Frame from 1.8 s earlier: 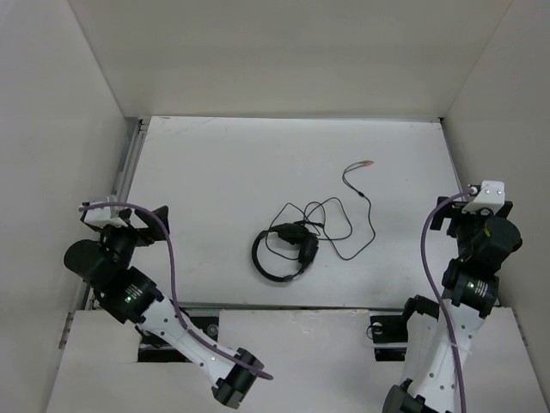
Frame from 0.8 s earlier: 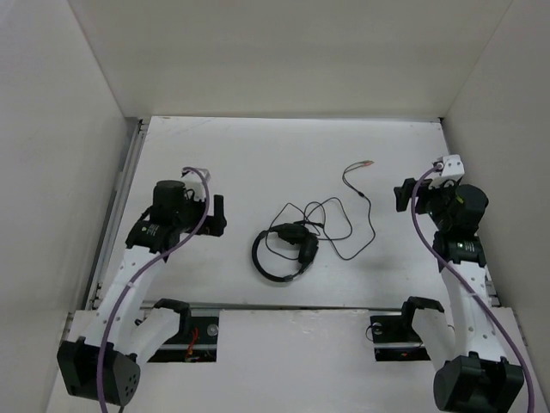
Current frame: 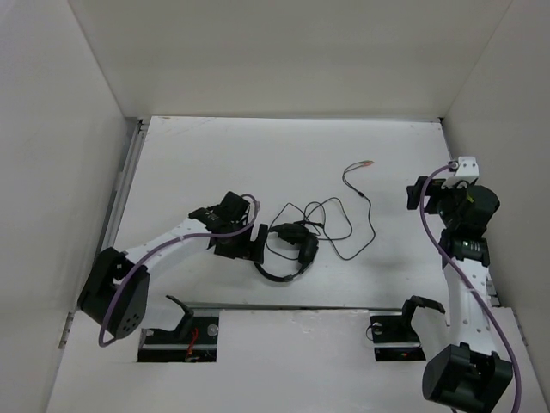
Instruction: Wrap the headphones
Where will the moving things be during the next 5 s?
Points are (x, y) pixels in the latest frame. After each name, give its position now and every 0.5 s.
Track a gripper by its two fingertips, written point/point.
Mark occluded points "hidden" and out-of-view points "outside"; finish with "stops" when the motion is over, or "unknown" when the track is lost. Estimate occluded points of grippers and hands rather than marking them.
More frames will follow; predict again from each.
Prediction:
black headphones: (286, 250) (292, 257) (293, 222) (278, 184) (268, 148) (258, 118) (258, 112) (243, 89) (226, 69) (210, 61) (232, 94)
thin black headphone cable: (332, 218) (334, 219) (335, 217) (334, 215) (334, 212) (336, 207) (337, 207) (333, 201) (328, 196) (320, 194) (305, 188)
robot's left gripper: (236, 257)/(262, 262) (258, 258)/(263, 259) (262, 232)/(265, 233) (242, 160)/(244, 162) (230, 133)/(233, 134) (216, 98)/(220, 100) (220, 98)/(223, 99) (216, 87)/(219, 88) (188, 64)/(191, 64) (172, 72)/(176, 71) (187, 100)/(190, 99)
robot's right gripper: (408, 186)/(439, 185) (413, 184)/(444, 184) (399, 186)/(429, 182) (354, 151)/(381, 134) (320, 155)/(341, 140) (302, 140)/(317, 132) (278, 148)/(287, 136) (273, 153)/(282, 143) (270, 184)/(272, 181) (267, 185)/(267, 185) (282, 154)/(282, 154)

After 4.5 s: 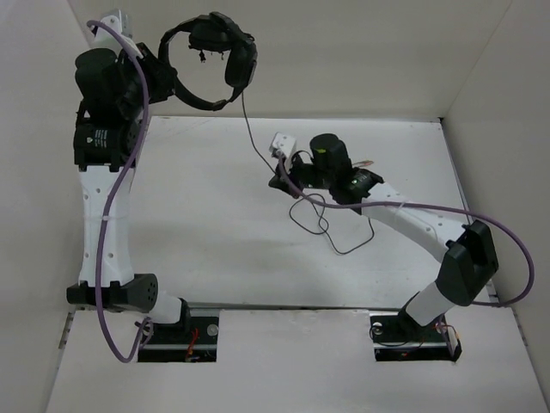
black headphones: (209, 60) (231, 92) (256, 137) (283, 162) (292, 164) (293, 167) (292, 155) (279, 110) (258, 67) (228, 39) (204, 30)
thin black headphone cable: (321, 194) (304, 188) (314, 188) (315, 187) (317, 186) (317, 186) (314, 183) (303, 174) (289, 166) (277, 161) (269, 158)
robot's left gripper: (171, 70)/(175, 69) (187, 97)/(190, 96) (211, 131)/(214, 131) (247, 141)/(249, 142) (257, 143)/(260, 145) (262, 144)/(265, 146) (255, 133)/(257, 135) (247, 86)/(250, 87) (215, 49)/(218, 50) (178, 30)/(182, 29) (149, 30)/(153, 29)
robot's right gripper: (268, 184)/(268, 184) (282, 159)/(282, 159) (294, 93)/(294, 93) (307, 85)/(307, 85) (307, 90)/(307, 90) (297, 95)/(297, 95) (295, 104)/(295, 104) (277, 139)/(279, 136) (237, 192)/(234, 189) (233, 214)/(232, 212) (231, 218)/(231, 218)

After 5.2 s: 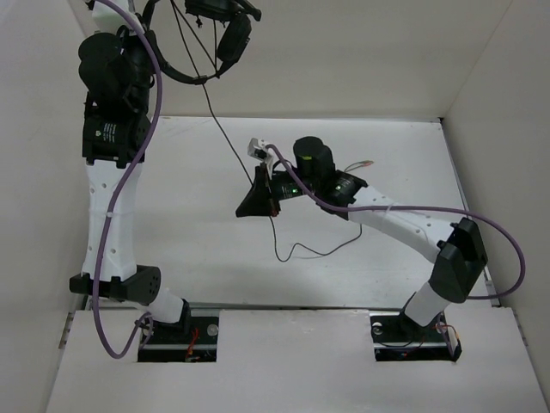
black headphones: (200, 31) (199, 31) (194, 31) (228, 83) (271, 139) (295, 157) (285, 157) (273, 146) (278, 145) (290, 153) (297, 155)
thin black headphone cable: (268, 157) (270, 156) (273, 154) (290, 150) (308, 159) (319, 160) (310, 166) (304, 158) (308, 158) (313, 161) (314, 162)
robot's left gripper: (147, 31)/(151, 31) (144, 30)/(148, 29) (138, 30)/(142, 30) (176, 73)/(179, 73) (236, 121)/(239, 123) (262, 126)/(265, 128) (251, 125)/(254, 127) (231, 116)/(233, 118) (235, 114)/(238, 117) (253, 119)/(255, 122) (263, 120)/(266, 123)
robot's right gripper: (236, 213)/(236, 213) (246, 198)/(246, 198) (254, 189)/(254, 189) (258, 144)/(258, 144) (300, 96)/(300, 96) (316, 85)/(316, 85) (301, 84)/(301, 84) (306, 92)/(306, 92) (321, 82)/(321, 82) (318, 74)/(318, 74) (312, 79)/(312, 79)

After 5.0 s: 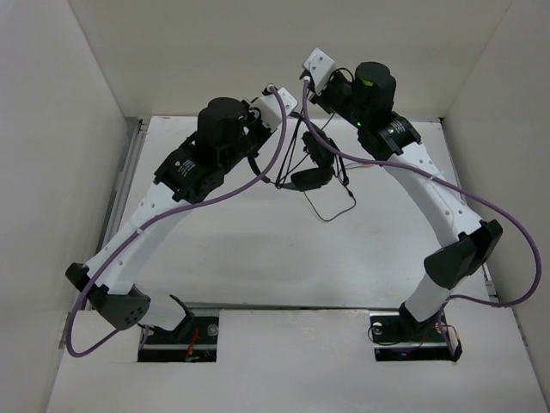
black headphones: (297, 155) (310, 145) (330, 123) (280, 61) (247, 29) (244, 56) (264, 104) (283, 133) (303, 151) (314, 144) (326, 113)
thin black headphone cable: (315, 162) (321, 158) (325, 149) (286, 122) (257, 113) (261, 117) (282, 135) (301, 143) (313, 140) (320, 137) (316, 125)
robot's left gripper: (263, 120)/(266, 123) (277, 108)/(280, 110) (292, 82)/(295, 84) (221, 32)/(225, 33) (182, 15)/(187, 16) (184, 37)/(188, 38) (224, 88)/(227, 89) (243, 104)/(246, 106) (269, 120)/(272, 123) (281, 107)/(284, 110) (287, 71)/(291, 74)
robot's right gripper: (312, 79)/(312, 79) (317, 86)/(317, 86) (274, 151)/(275, 149) (256, 194)/(253, 191) (247, 226)/(245, 225) (262, 201)/(262, 201) (277, 128)/(277, 128) (321, 89)/(321, 89) (331, 67)/(331, 67) (331, 71)/(331, 71) (289, 118)/(290, 117)

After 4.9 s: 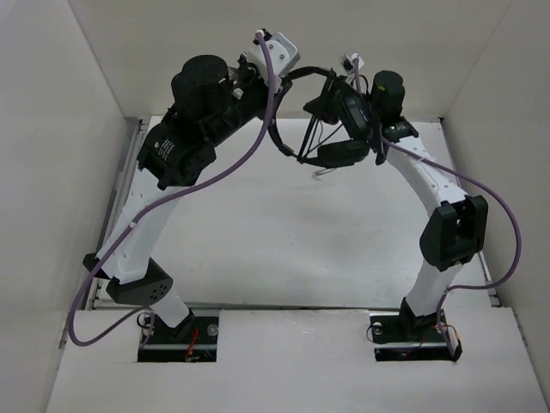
black headphones: (327, 119) (319, 84) (270, 39) (246, 21) (255, 77) (276, 132) (307, 154) (317, 157) (315, 139) (309, 130) (302, 127)
thin black headphone cable: (319, 127) (299, 112) (262, 90) (243, 81) (250, 95) (272, 132) (303, 148) (314, 152) (308, 142) (300, 135) (294, 131)
robot's left gripper: (287, 78)/(291, 81) (272, 47)/(276, 49) (200, 6)/(205, 7) (179, 3)/(183, 4) (202, 47)/(206, 49) (236, 98)/(239, 100) (276, 125)/(279, 128) (286, 121)/(289, 123) (291, 104)/(294, 107) (267, 91)/(270, 93) (261, 104)/(264, 106)
robot's right gripper: (302, 107)/(303, 106) (245, 169)/(243, 167) (235, 219)/(235, 219) (236, 224)/(236, 224) (258, 157)/(258, 157) (307, 104)/(307, 104) (340, 81)/(340, 81) (332, 89)/(333, 87) (295, 138)/(295, 137) (286, 156)/(285, 155) (287, 171)/(286, 169)

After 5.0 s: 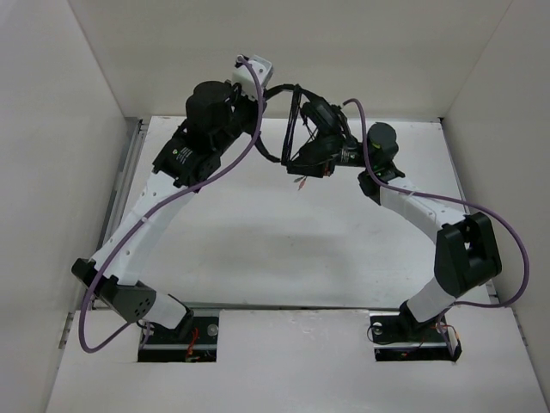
black headphones: (302, 127) (300, 115) (295, 108) (289, 125) (285, 164) (286, 200) (293, 218) (294, 213) (286, 197) (293, 179) (298, 175)
thin black headphone cable: (294, 130) (291, 119) (286, 110) (282, 126) (277, 165) (279, 201) (286, 220) (288, 214) (282, 197) (289, 181) (295, 178)
robot's left gripper: (261, 100)/(264, 102) (256, 87)/(260, 89) (250, 80)/(253, 82) (246, 104)/(249, 105) (246, 141)/(250, 142) (250, 179)/(253, 181) (261, 198)/(263, 199) (262, 197)/(265, 198) (256, 184)/(258, 185) (263, 168)/(265, 168) (269, 168)/(271, 169)
robot's right gripper: (287, 171)/(286, 168) (300, 162)/(298, 158) (299, 169)/(297, 165) (329, 148)/(330, 143) (354, 136)/(357, 130) (355, 140)/(359, 134) (354, 144)/(358, 137) (351, 156)/(356, 150) (353, 157)/(358, 150) (358, 158)/(363, 151) (362, 159)/(368, 151)

